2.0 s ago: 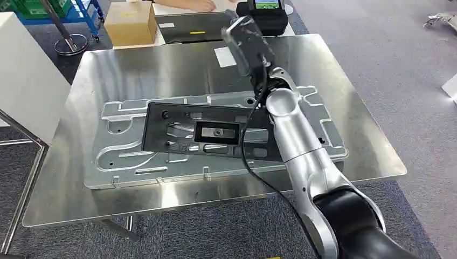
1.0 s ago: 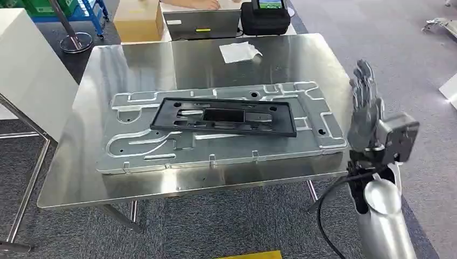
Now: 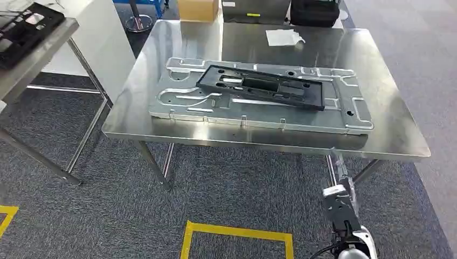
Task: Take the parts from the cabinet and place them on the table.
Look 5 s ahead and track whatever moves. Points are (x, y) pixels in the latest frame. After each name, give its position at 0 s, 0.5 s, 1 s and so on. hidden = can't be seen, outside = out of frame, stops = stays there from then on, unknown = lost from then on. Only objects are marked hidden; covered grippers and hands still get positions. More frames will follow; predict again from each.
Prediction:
black plastic license plate holder: (261, 87) (294, 80) (328, 74) (372, 80) (415, 90) hidden hidden hidden hidden hidden hidden
robot's right hand: (359, 150) (324, 159) (306, 194) outside outside outside outside outside outside outside outside

